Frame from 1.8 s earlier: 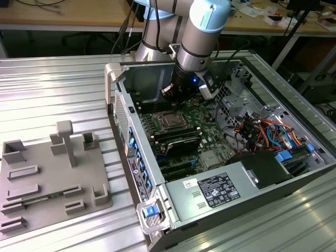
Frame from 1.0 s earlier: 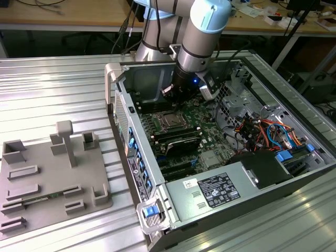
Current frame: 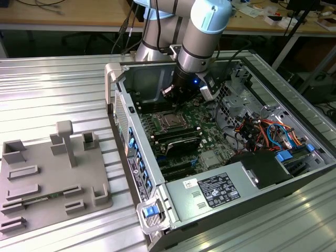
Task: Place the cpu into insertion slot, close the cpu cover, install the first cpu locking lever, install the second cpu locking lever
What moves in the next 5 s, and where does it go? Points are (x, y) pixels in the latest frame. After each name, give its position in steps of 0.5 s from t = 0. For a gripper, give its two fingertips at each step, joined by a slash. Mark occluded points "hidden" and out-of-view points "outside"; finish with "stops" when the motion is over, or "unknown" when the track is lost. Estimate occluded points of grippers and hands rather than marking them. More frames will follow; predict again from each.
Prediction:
gripper: (177, 107)/(177, 107) (177, 107)/(177, 107) (178, 107)/(178, 107) (180, 106)/(179, 107) (182, 106)/(182, 106) (182, 106)/(182, 106) (183, 104)/(183, 104) (185, 106)/(184, 107) (186, 109)/(186, 109) stops

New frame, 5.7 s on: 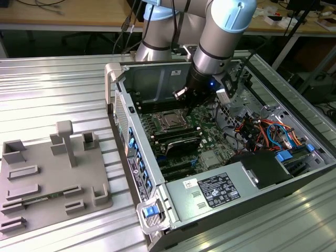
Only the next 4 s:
gripper: (188, 111)/(188, 111) (190, 113)/(189, 113) (190, 117)/(190, 117) (185, 120)/(185, 120) (182, 121)/(181, 121) stops

